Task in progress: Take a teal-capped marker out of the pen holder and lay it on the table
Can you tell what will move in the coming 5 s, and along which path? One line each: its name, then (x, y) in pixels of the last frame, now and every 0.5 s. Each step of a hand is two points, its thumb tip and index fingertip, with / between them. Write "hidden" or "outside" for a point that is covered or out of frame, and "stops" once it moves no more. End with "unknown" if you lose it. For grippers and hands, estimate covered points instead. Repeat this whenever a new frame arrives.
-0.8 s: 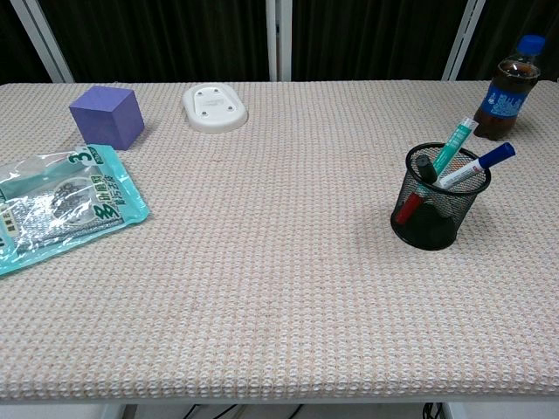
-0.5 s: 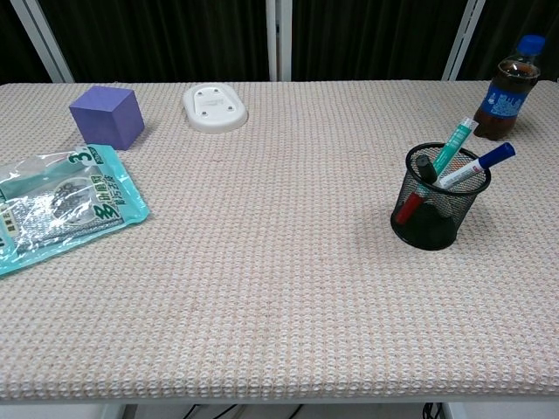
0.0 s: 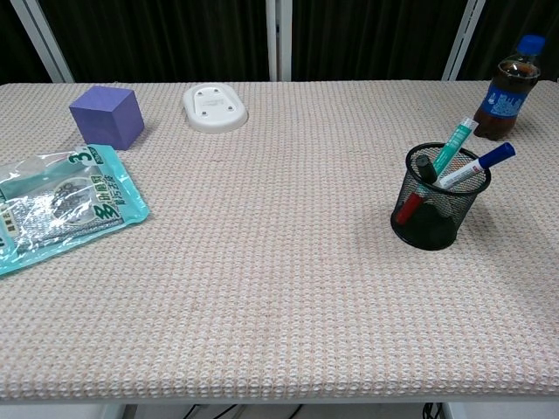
teal marker with red cap: (436, 172) (436, 172) (436, 172) (436, 172) (436, 172) (437, 172) (439, 169) (448, 150) (460, 104) (477, 45) (514, 97)
black and white robot hand: outside (524, 120)/(481, 70) (486, 129)/(455, 91) (476, 136)/(453, 107) (467, 142)/(450, 119) (467, 142)/(457, 123) (469, 141)/(463, 124) (474, 122)/(469, 104) (485, 75)/(482, 54) (521, 14)/(513, 9) (543, 81)/(543, 63)

